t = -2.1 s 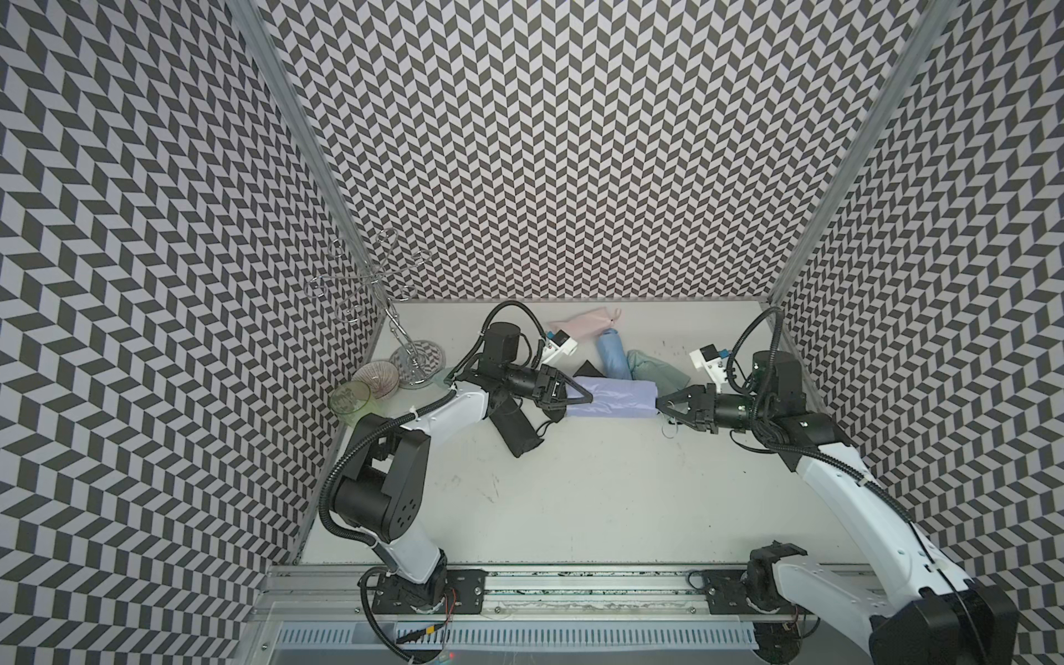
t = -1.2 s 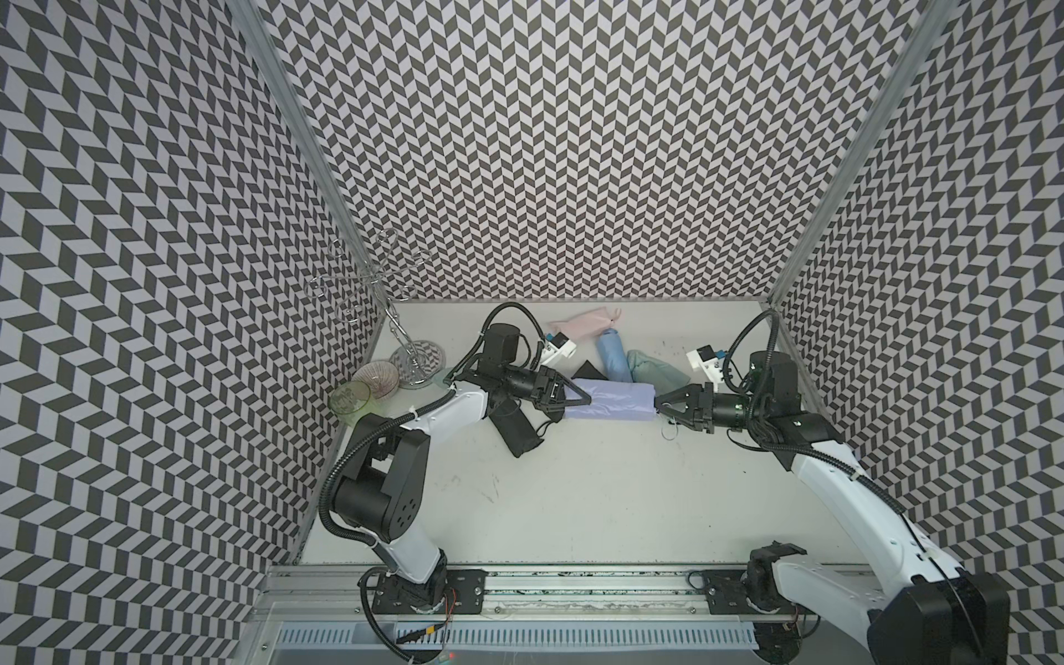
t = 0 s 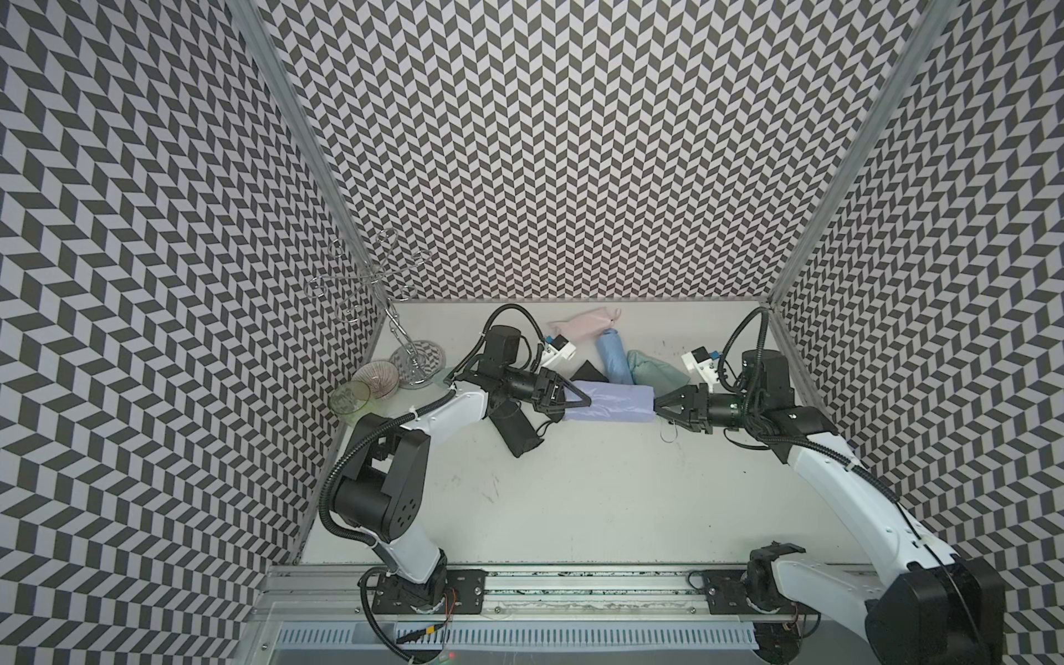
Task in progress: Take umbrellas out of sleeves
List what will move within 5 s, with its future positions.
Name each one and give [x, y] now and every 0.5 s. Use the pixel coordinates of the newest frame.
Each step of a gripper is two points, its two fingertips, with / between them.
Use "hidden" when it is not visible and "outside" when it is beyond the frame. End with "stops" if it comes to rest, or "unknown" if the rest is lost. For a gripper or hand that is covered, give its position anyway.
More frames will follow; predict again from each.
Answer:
lavender umbrella sleeve: [609, 402] [612, 406] [614, 406] [616, 407] [606, 409] [583, 401] [563, 395] [586, 406] [609, 417] [625, 425] [619, 424]
lavender folded umbrella: [617, 404] [620, 406] [623, 406] [624, 407] [623, 410] [633, 406] [643, 401] [656, 388] [670, 374] [679, 366] [658, 399]
robot's left gripper: [590, 405]/[591, 403] [592, 407]/[592, 405] [593, 407]/[593, 405] [593, 405]/[594, 400] [578, 406]/[579, 402] [559, 393]/[560, 393] [531, 385]/[532, 384] [573, 394]/[573, 394] [601, 415]/[601, 415] [598, 411]/[607, 404] [573, 392]/[589, 383]
robot's right gripper: [649, 405]/[652, 410] [647, 410]/[651, 415] [646, 406]/[650, 412] [645, 408]/[647, 412] [644, 406]/[646, 412] [647, 406]/[649, 412] [669, 399]/[672, 405] [689, 366]/[693, 371] [701, 363]/[706, 369] [703, 371]/[708, 377] [678, 403]/[682, 409]

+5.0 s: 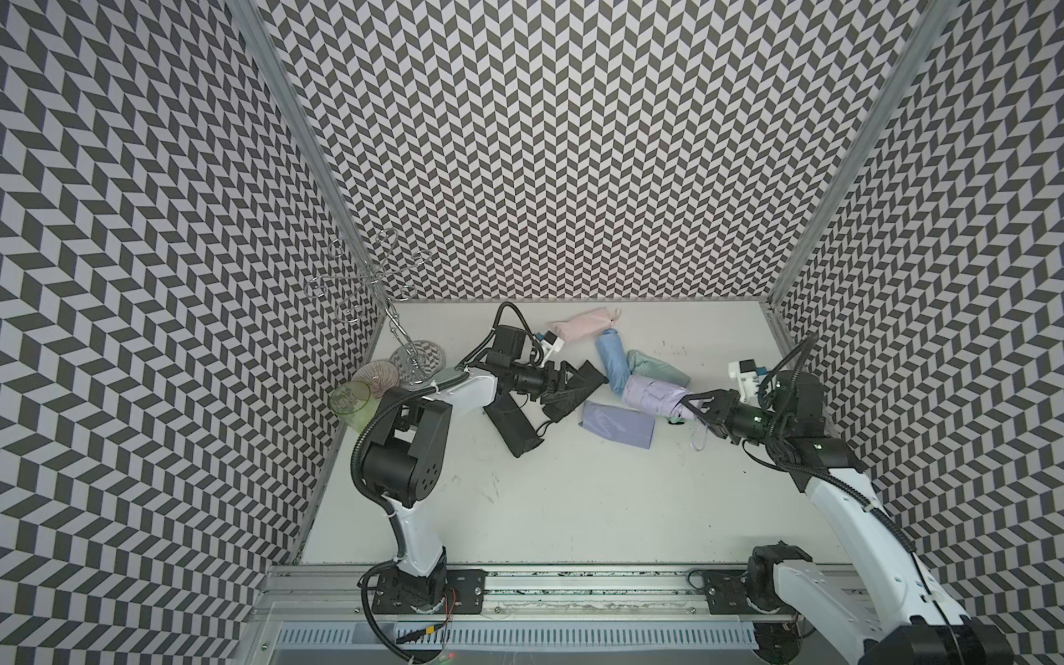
lavender umbrella sleeve: [619, 424] [619, 424] [622, 424] [640, 417] stops
lavender folded umbrella: [660, 397] [628, 426] [630, 431] [653, 431] [662, 437] stops
blue umbrella with sleeve: [615, 361] [615, 361] [615, 361] [615, 361] [615, 361] [616, 361] [616, 362] [617, 362] [633, 354] [650, 345] [640, 349]
robot's left gripper: [575, 393]/[591, 384] [553, 392]/[573, 387] [546, 402]/[568, 398] [546, 402]/[568, 399] [542, 401]/[564, 398] [523, 398]/[546, 390] [518, 408]/[543, 396] [511, 408]/[535, 395] [510, 414]/[534, 400] [516, 411]/[539, 398] [565, 391]/[578, 391]
robot's right gripper: [681, 400]/[686, 406] [651, 425]/[655, 430] [651, 432]/[655, 438] [674, 434]/[678, 440] [687, 440]/[699, 455] [683, 380]/[714, 393] [618, 348]/[649, 350] [601, 343]/[627, 342] [596, 354]/[618, 351] [614, 345]/[626, 348] [622, 336]/[624, 338]

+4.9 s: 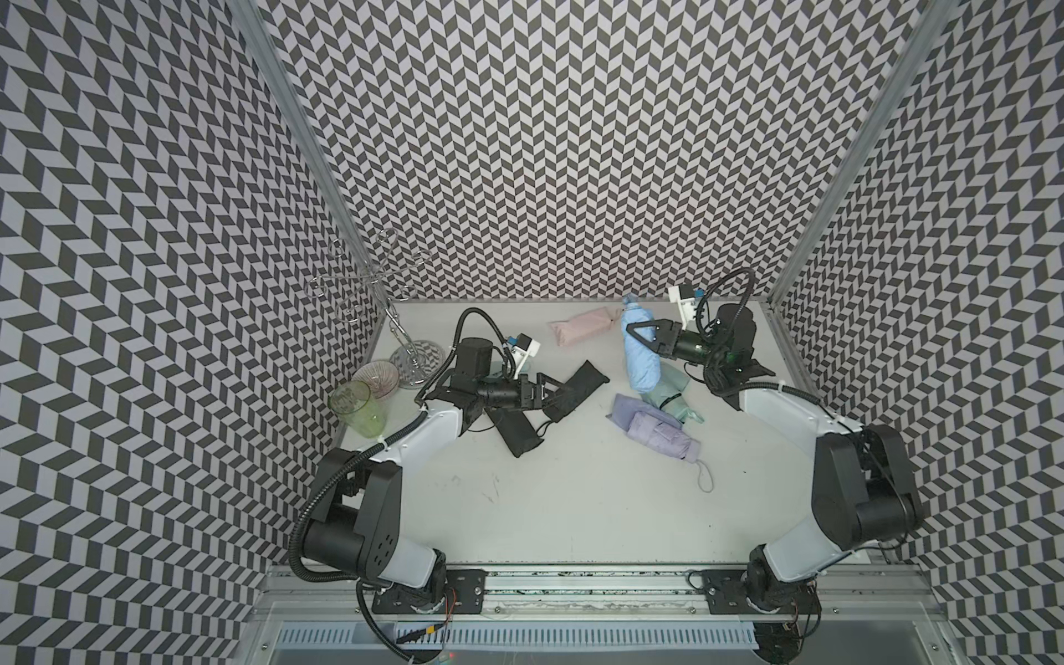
blue umbrella with sleeve: [640, 346] [638, 361] [636, 367] [635, 369] [633, 377] [632, 386] [629, 392] [627, 392] [635, 373] [631, 356] [626, 348]
robot's left gripper: [555, 395]/[571, 392] [587, 388]/[594, 398] [614, 382]/[623, 397] [626, 386]/[637, 398] [639, 400]/[643, 403] [633, 412]/[636, 415] [629, 419]/[633, 422] [627, 420]/[631, 422] [593, 395]/[603, 391] [596, 357]/[590, 347] [605, 370]/[599, 356]
robot's right gripper: [629, 327]/[632, 330] [625, 349]/[626, 351] [625, 342]/[631, 348] [622, 345]/[628, 351] [622, 353]/[628, 359] [655, 341]/[669, 355] [632, 371]/[641, 376] [629, 374]/[632, 375] [642, 363]/[644, 368] [651, 335]/[650, 340] [640, 328]/[639, 332]

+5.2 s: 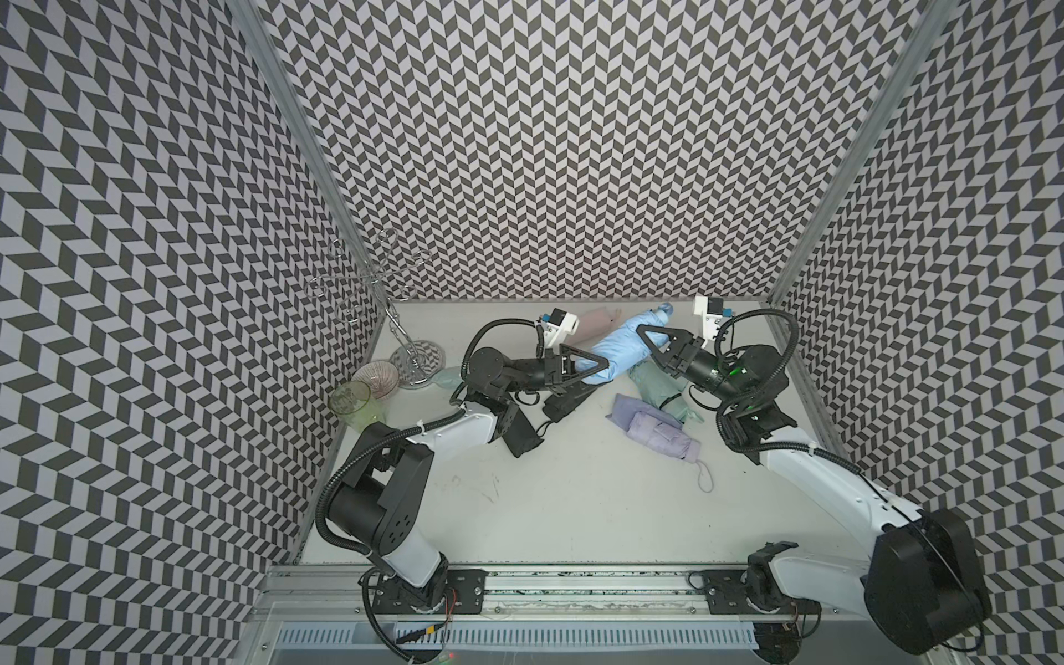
blue umbrella with sleeve: [625, 346] [624, 348] [619, 354] [610, 372] [606, 388] stops
robot's left gripper: [612, 375]/[607, 363] [612, 373]/[610, 368] [605, 374]/[605, 371] [585, 404]/[589, 409] [586, 406]/[588, 413] [585, 407]/[588, 415] [587, 410]/[589, 418] [585, 411]/[587, 418] [569, 387]/[578, 394] [563, 397]/[573, 394] [570, 402]/[574, 400]
robot's right gripper: [638, 327]/[637, 331] [639, 328]/[638, 331] [656, 329]/[660, 338] [660, 361]/[668, 374] [653, 374]/[658, 388] [645, 377]/[649, 387] [642, 379]/[643, 387] [640, 385]/[641, 390] [640, 395]/[642, 401] [644, 383]/[645, 389] [645, 381]/[646, 387]

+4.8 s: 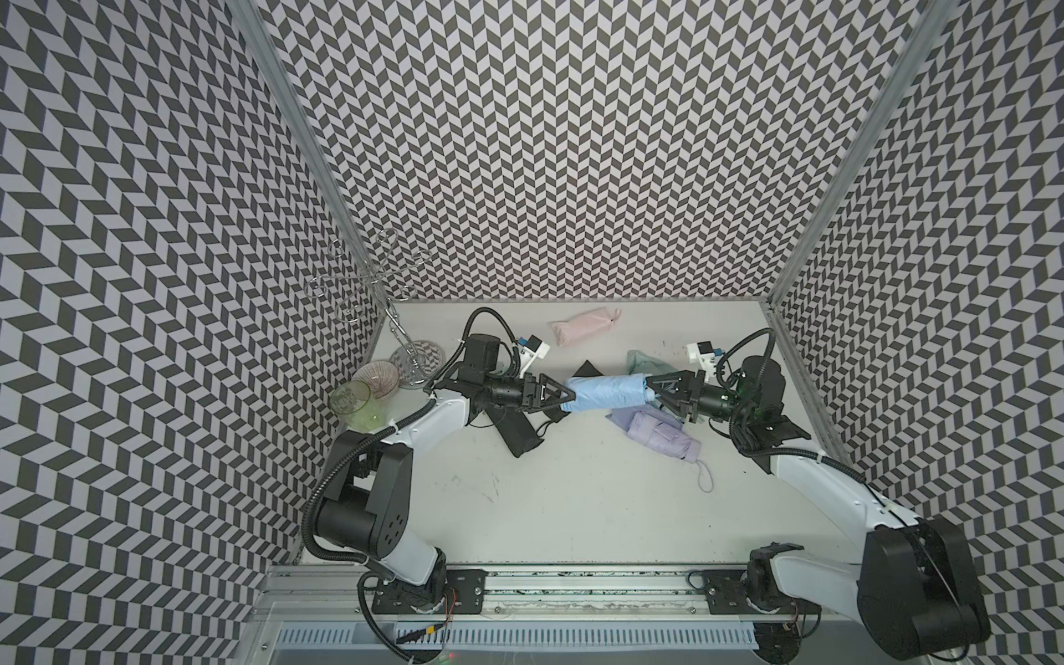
robot's left gripper: [566, 401]/[575, 396] [571, 401]/[571, 401] [555, 394]/[555, 394] [569, 394]/[569, 394] [575, 398]/[575, 398] [575, 398]/[576, 398] [569, 402]/[578, 399] [563, 395]/[571, 392] [566, 401]/[568, 400] [564, 396]/[564, 396] [548, 386]/[548, 386]

